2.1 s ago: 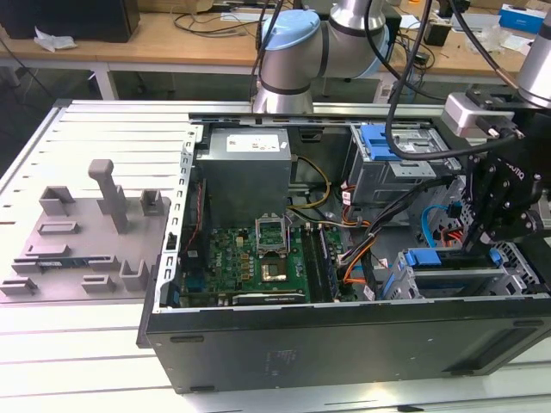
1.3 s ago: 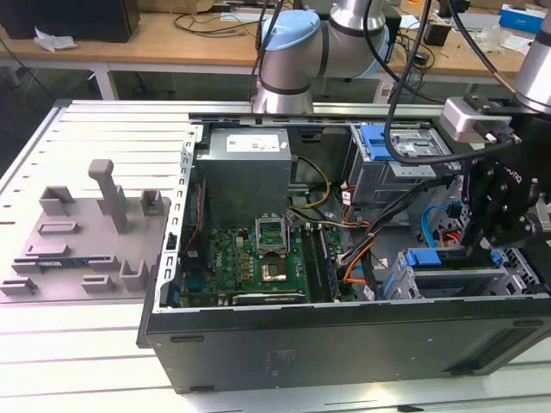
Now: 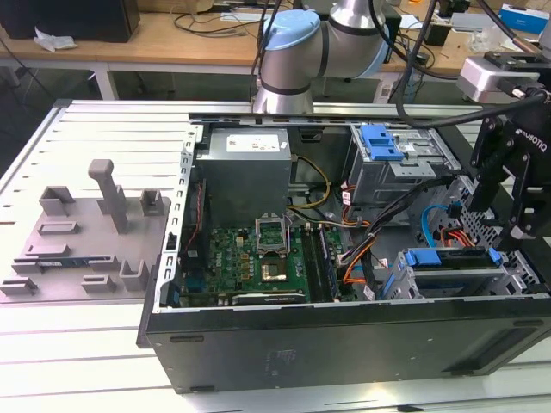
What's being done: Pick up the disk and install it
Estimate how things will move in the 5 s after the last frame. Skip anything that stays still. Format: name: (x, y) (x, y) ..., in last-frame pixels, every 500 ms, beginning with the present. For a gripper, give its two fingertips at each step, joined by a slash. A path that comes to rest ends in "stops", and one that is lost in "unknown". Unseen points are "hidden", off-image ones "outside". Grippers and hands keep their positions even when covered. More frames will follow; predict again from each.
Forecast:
gripper: (479, 209)/(504, 242) (479, 209)/(504, 242) (479, 209)/(504, 242) (470, 203)/(495, 233) (467, 201)/(486, 219) (466, 198)/(480, 209) (462, 197)/(476, 207) (460, 199)/(474, 208) (458, 200)/(472, 209) (454, 203)/(467, 211) (453, 203)/(465, 210)

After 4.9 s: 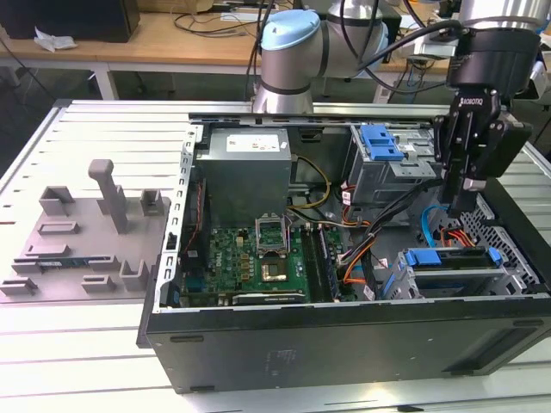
gripper: (453, 202)/(466, 210) (454, 205)/(463, 210) (453, 206)/(463, 211) (456, 208)/(459, 210) (456, 208)/(459, 210) (457, 209)/(460, 210) (459, 211)/(461, 213) (458, 217)/(461, 219) (455, 217)/(458, 220) (459, 224)/(461, 227) (460, 226)/(462, 229)

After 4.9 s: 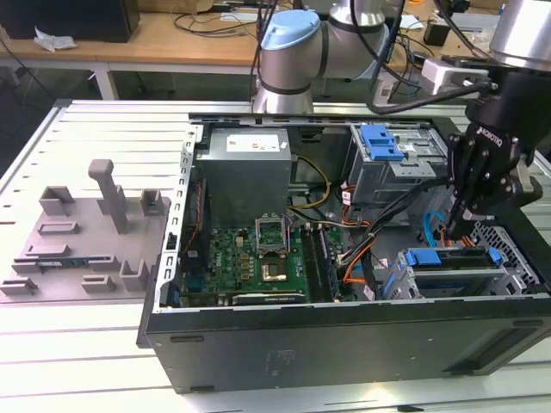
gripper: (460, 227)/(463, 230) (460, 225)/(462, 228) (460, 227)/(462, 230) (462, 231)/(464, 235) (462, 232)/(465, 236) (463, 234)/(466, 238) stops

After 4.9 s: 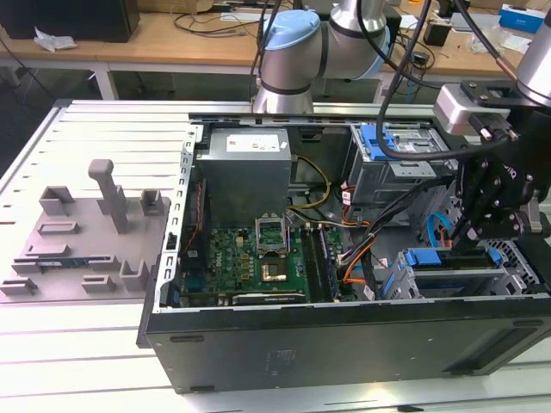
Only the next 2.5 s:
gripper: (464, 237)/(467, 241) (464, 238)/(467, 242) (464, 239)/(466, 243) (463, 241)/(465, 245) (461, 243)/(464, 247) (465, 225)/(475, 242)

